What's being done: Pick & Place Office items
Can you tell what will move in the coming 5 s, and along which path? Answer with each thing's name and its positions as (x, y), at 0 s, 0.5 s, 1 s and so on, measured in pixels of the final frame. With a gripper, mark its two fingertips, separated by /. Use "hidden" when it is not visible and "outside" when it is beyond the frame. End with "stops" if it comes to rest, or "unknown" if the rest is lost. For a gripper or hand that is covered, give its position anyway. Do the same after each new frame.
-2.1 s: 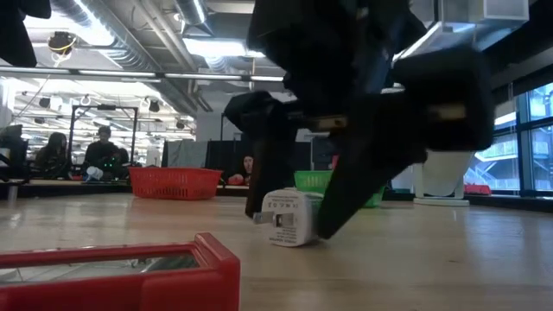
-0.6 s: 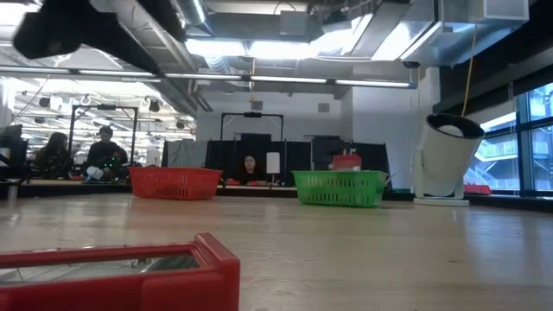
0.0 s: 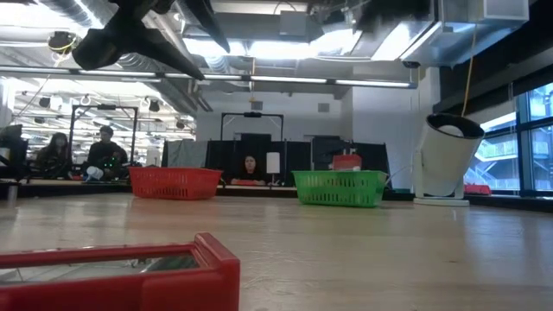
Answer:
white USB charger: hidden (379, 134) (370, 164) (370, 169) stops
red case with clear window: (108, 279) (108, 279) (108, 279) (108, 279) (108, 279) (108, 279) (108, 279) (108, 279) (118, 278) (218, 156) (273, 32)
robot's left gripper: (203, 78)/(228, 54) (215, 85)/(237, 65) (224, 100)/(246, 85) (223, 108)/(244, 93) outside outside (170, 146)/(44, 89) (98, 225)/outside (98, 274)/outside (165, 201)/(158, 205) (249, 48)/(265, 28)
robot's right gripper: (356, 11)/(360, 19) (368, 133)/(376, 135) (358, 165)/(368, 168) (353, 168)/(369, 173) (353, 113)/(373, 131) (364, 78)/(378, 104) (374, 79)/(387, 107) (381, 82)/(394, 109) (379, 84)/(393, 109) (377, 80)/(392, 108) (374, 47)/(385, 82)

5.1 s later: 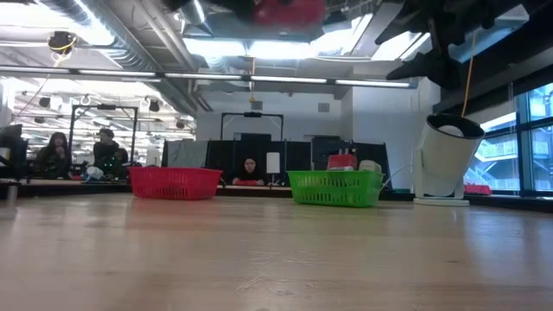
red case with clear window: (281, 9) hidden hidden (216, 17) (192, 111) (177, 158) (185, 155) (187, 162) hidden hidden hidden
robot's left gripper: (264, 26)/(280, 6) outside outside (212, 26)/(217, 17) (187, 123)/(196, 117) (165, 169)/(176, 165) (179, 157)/(191, 152) (183, 159)/(194, 152) (184, 158)/(195, 151) (206, 131)/(216, 115) (199, 48)/(195, 24)
robot's right gripper: (375, 44)/(385, 78) (376, 46)/(386, 78) (372, 57)/(386, 81) (373, 60)/(386, 79) (373, 66)/(387, 80) (374, 68)/(387, 80) (374, 68)/(386, 79) (374, 69)/(386, 79) (374, 69)/(386, 79) (374, 69)/(386, 79) (374, 64)/(385, 77)

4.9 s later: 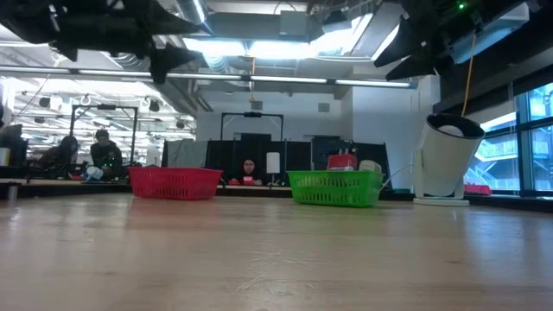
robot's left gripper: (203, 54)/(200, 31) (176, 30)/(171, 2) (137, 41)/(137, 17) (140, 63)/(146, 43) (149, 80)/(154, 60) (147, 95)/(154, 77) (145, 101)/(152, 84) (145, 101)/(153, 84) (149, 104)/(156, 88) stops
robot's right gripper: (374, 66)/(385, 79) (394, 61)/(402, 76) (401, 61)/(410, 74) (389, 83)/(398, 101) (391, 99)/(399, 118) (398, 119)/(407, 137) (400, 121)/(408, 138) (400, 121)/(408, 138) (410, 76)/(412, 100) (432, 37)/(429, 66) (432, 41)/(429, 69)

